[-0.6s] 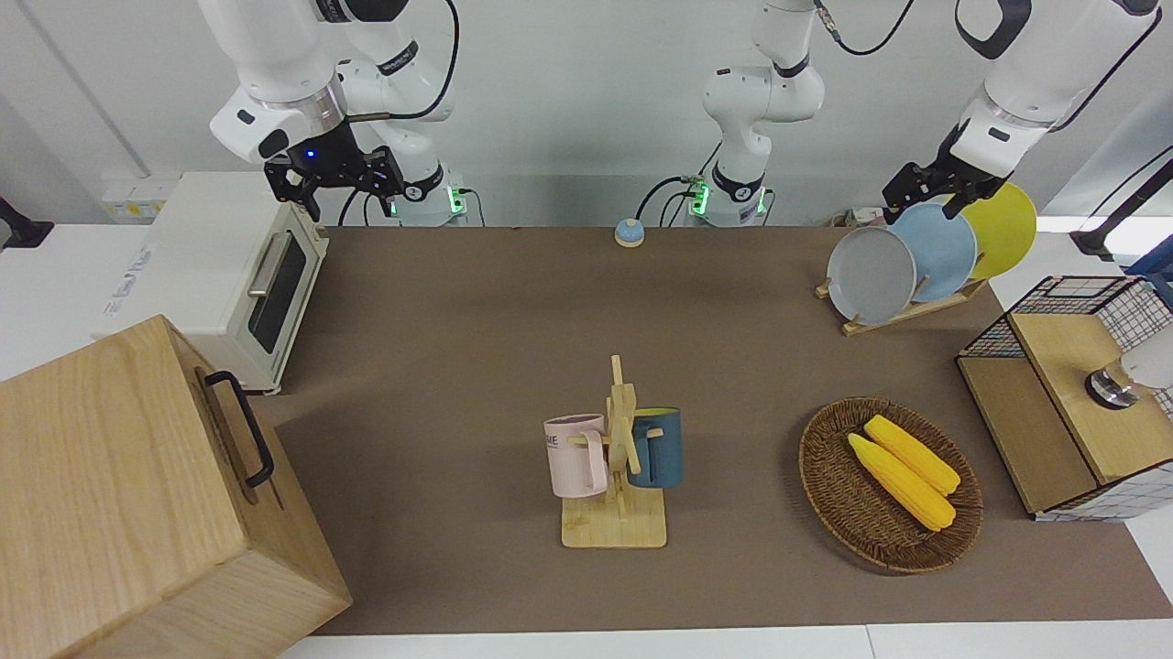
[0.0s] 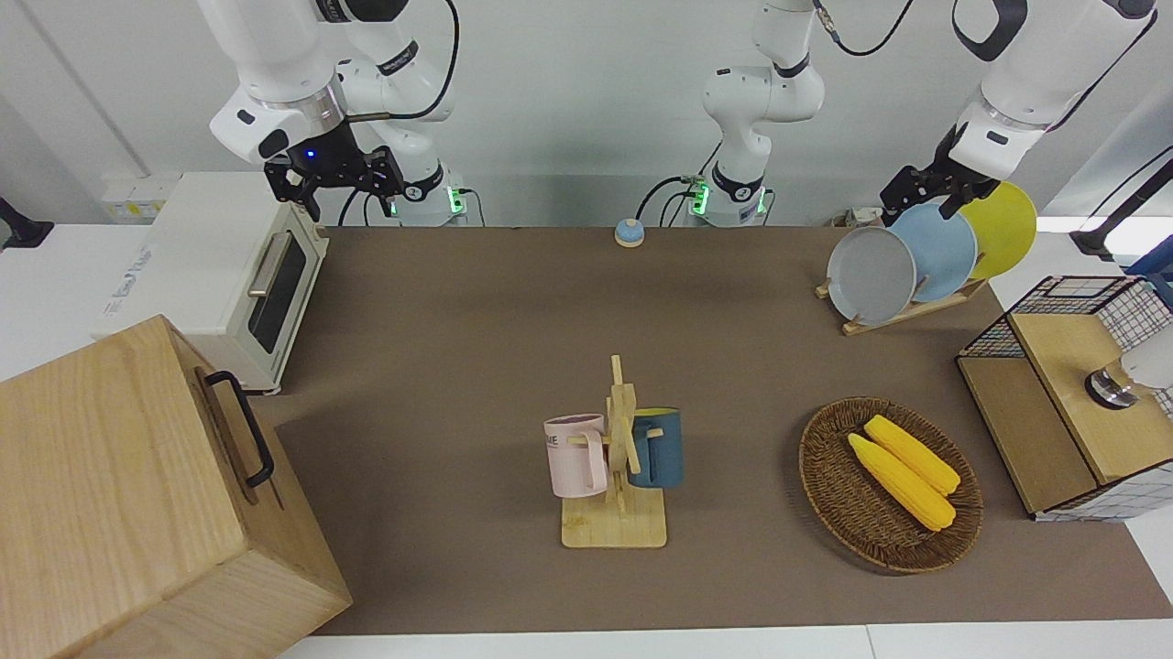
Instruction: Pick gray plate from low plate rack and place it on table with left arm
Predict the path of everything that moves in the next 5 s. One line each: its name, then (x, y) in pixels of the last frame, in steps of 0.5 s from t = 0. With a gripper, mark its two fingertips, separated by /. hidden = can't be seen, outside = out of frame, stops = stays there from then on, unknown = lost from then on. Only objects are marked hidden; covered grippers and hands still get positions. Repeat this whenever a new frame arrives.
gray plate: (872, 275) (872, 275) (872, 275) (872, 275) (872, 275) (872, 275) (875, 273) (881, 262) (855, 254) (807, 267) (773, 287)
right gripper: (885, 221)/(946, 218) (878, 231)/(918, 234) (870, 241)/(891, 249) (868, 248)/(875, 261) (875, 251)/(882, 263) (879, 254)/(884, 262) (883, 251)/(886, 259) (889, 238)/(893, 245) (875, 230)/(880, 238) (838, 245)/(842, 254) (804, 267)/(807, 276)

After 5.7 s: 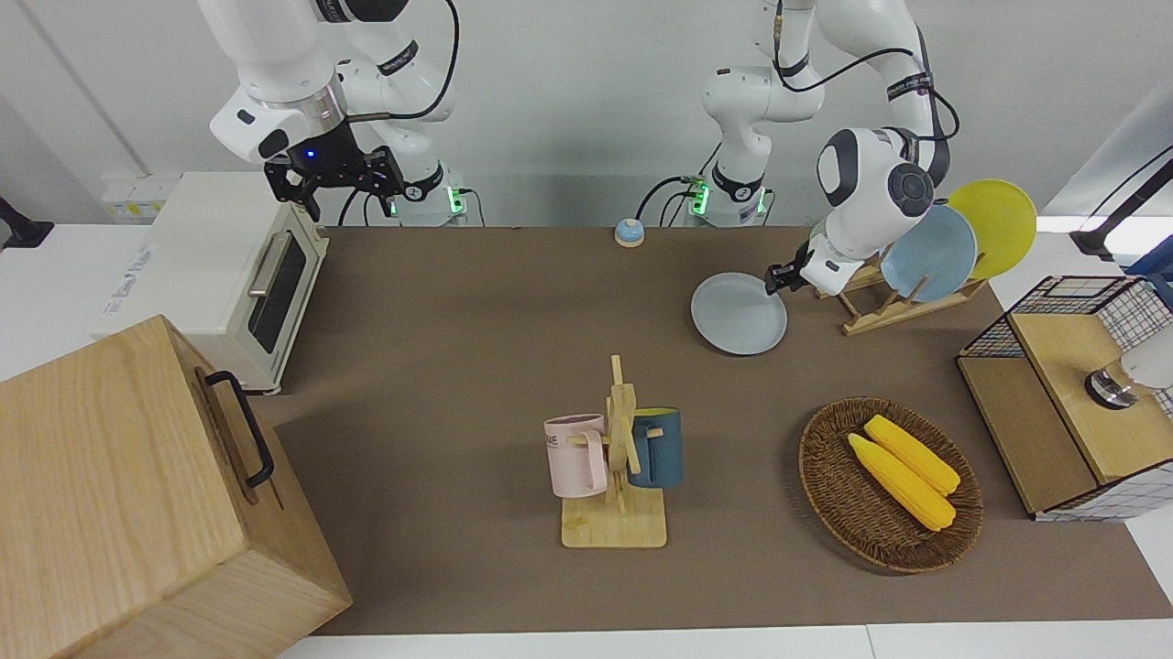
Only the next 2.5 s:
right gripper: (766, 286)/(770, 293) (782, 283)/(787, 293) (811, 273)/(836, 277) (846, 252)/(903, 245) (854, 235)/(912, 229) (863, 217)/(921, 213)

